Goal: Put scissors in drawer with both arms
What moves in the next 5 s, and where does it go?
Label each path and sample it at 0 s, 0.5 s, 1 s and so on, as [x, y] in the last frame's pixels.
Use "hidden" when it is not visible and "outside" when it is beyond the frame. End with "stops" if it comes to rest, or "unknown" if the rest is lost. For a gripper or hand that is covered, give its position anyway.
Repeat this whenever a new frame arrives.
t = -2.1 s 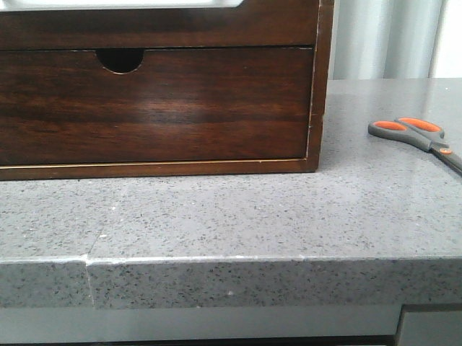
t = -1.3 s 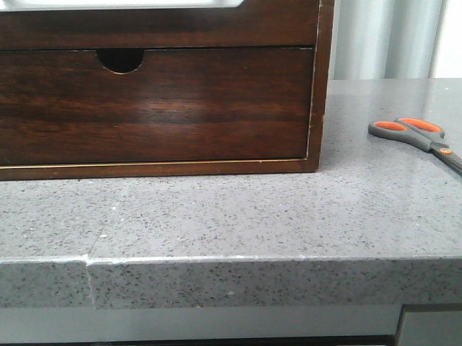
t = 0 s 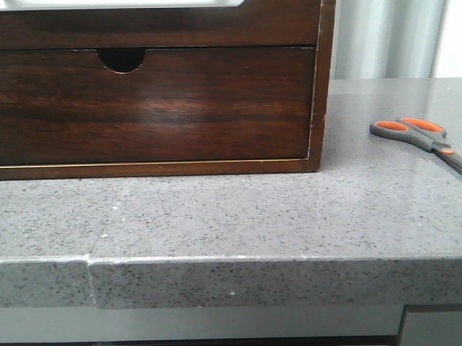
grey and orange scissors: [426, 141] [427, 141] [427, 141] [428, 141] [430, 141] [434, 141] [443, 141] [440, 141] [443, 141] [446, 141] [449, 141]
wooden drawer with white panel: [159, 22] [159, 22] [159, 22] [159, 22] [159, 22] [163, 22] [170, 22] [170, 22] [178, 23] [186, 25] [195, 26]

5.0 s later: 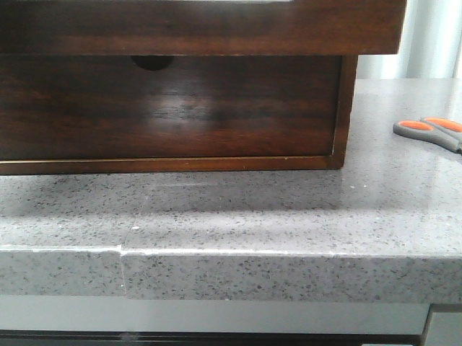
grey and orange scissors: [449, 141] [452, 141] [453, 141] [454, 141] [458, 141] stops
wooden drawer with white panel: [195, 26] [203, 28] [204, 31] [205, 33] [207, 33] stops

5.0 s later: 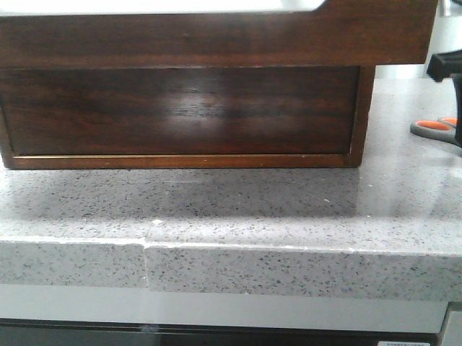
grey and orange scissors: [460, 141] [458, 139] [457, 137] [461, 126] hidden hidden hidden hidden hidden hidden hidden

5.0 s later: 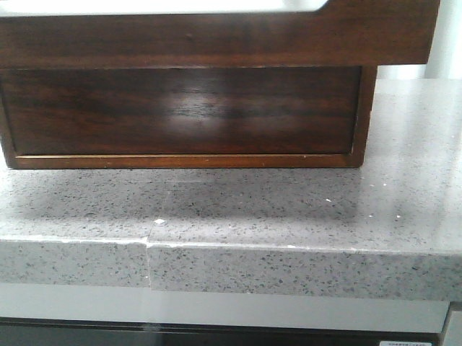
wooden drawer with white panel: [210, 33] [210, 33] [210, 33] [210, 33] [210, 33] [211, 33] [213, 33] [216, 33] [222, 32] [228, 32] [230, 32]

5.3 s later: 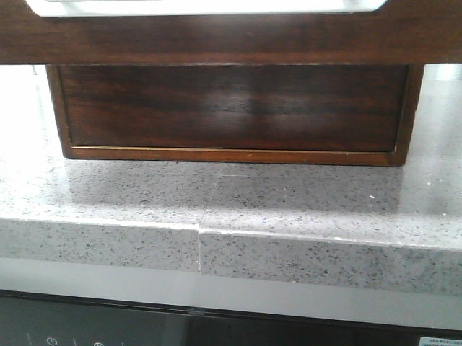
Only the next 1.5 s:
wooden drawer with white panel: [231, 32] [229, 32] [223, 32] [213, 33]

